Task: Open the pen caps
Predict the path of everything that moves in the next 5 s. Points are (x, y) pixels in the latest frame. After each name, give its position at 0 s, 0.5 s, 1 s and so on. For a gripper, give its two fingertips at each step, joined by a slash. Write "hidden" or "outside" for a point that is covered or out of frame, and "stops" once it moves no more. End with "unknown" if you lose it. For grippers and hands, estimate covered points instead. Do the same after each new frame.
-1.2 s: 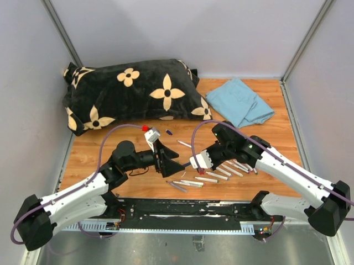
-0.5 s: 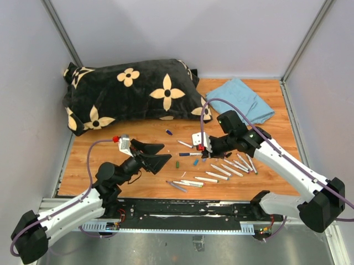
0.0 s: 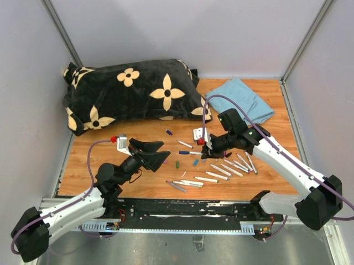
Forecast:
white pen body: (195, 153) (195, 147) (193, 140) (191, 137) (191, 136) (190, 137) (189, 139) (188, 141) (186, 144) (184, 146) (185, 148)
dark blue pen cap: (184, 152) (184, 145) (182, 137) (181, 132) (181, 130) hidden hidden hidden hidden (154, 140) (157, 139)
robot's left gripper: (163, 143)/(170, 151) (163, 141)/(169, 149) (163, 139)/(168, 146) (165, 138)/(170, 143) (172, 132)/(178, 133) (181, 127)/(184, 127) (183, 126)/(183, 126) (150, 97)/(150, 97) (153, 123)/(153, 123) (155, 136)/(156, 135) (157, 139)/(158, 137)
robot's right gripper: (201, 157)/(201, 155) (202, 153)/(201, 151) (198, 146)/(198, 144) (197, 145)/(197, 143) (195, 144)/(195, 142) (193, 145)/(193, 143) (190, 147)/(190, 146) (189, 153)/(189, 152) (190, 152)/(191, 150) (187, 152)/(188, 151) (187, 153)/(188, 152)

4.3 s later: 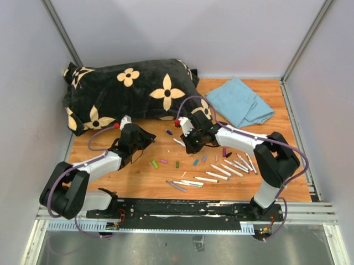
robot's left gripper: (153, 136)/(154, 136) (157, 139)/(158, 138) (157, 139)/(160, 136) (156, 137)/(161, 132) (151, 137)/(161, 131) (150, 127)/(161, 128) (146, 117)/(158, 122) (143, 117)/(157, 123) (143, 118)/(157, 124) (140, 113)/(155, 120) (139, 110)/(154, 118)
robot's right gripper: (187, 152)/(188, 151) (187, 153)/(188, 152) (187, 154)/(189, 152) (186, 156)/(189, 151) (188, 144)/(192, 133) (214, 132)/(224, 113) (219, 126)/(231, 106) (220, 126)/(234, 108) (225, 121)/(241, 104) (229, 117)/(248, 101) (234, 113)/(255, 97)

